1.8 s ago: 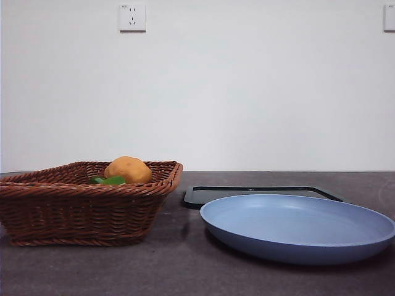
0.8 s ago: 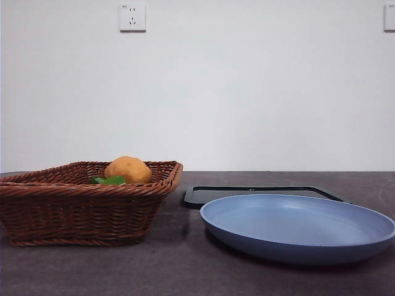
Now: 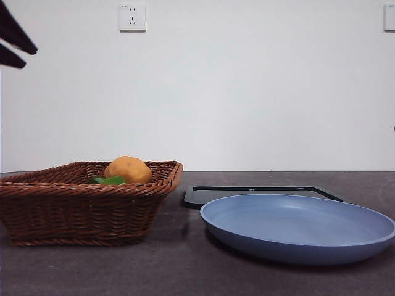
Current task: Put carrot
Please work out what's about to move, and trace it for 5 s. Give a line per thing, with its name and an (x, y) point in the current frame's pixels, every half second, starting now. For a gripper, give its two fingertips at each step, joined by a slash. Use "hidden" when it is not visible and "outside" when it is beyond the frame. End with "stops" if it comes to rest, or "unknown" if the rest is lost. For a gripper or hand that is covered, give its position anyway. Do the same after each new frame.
blue plate: (298, 229) (299, 229) (305, 210) (312, 168) (315, 141) (313, 142) (285, 152) (266, 152) (260, 141) (257, 156) (259, 189)
carrot with green leaves: (107, 191) (107, 191) (107, 191) (107, 192) (105, 193) (119, 133) (208, 97) (246, 109) (233, 125) (236, 150) (239, 182)
orange-brown potato: (128, 173) (128, 173) (128, 173) (131, 173) (136, 173) (143, 171) (148, 170) stops
left gripper: (25, 65)/(36, 52) (28, 75)/(49, 49) (33, 83)/(57, 59) (52, 126)/(82, 108) (83, 197)/(112, 191) (96, 131)/(122, 122) (179, 86)/(210, 76) (216, 65)/(251, 48) (203, 32)/(239, 5) outside outside
right gripper: outside (380, 202)/(392, 212) (382, 208)/(390, 218) (391, 163)/(394, 173) (394, 134)/(394, 144) (392, 137)/(394, 146) (365, 151)/(371, 158) (343, 148)/(350, 154) (333, 131)/(340, 136) (307, 150)/(314, 153) (305, 156)/(320, 161)

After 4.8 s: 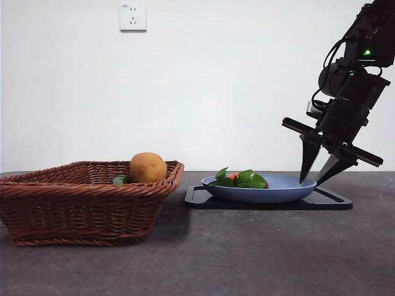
left gripper: outside outside (0, 23)/(18, 3) (0, 40)/(5, 19) outside outside outside outside outside outside outside
right gripper: (301, 183)/(314, 187) (313, 112)/(331, 119) outside outside outside outside outside outside outside outside outside

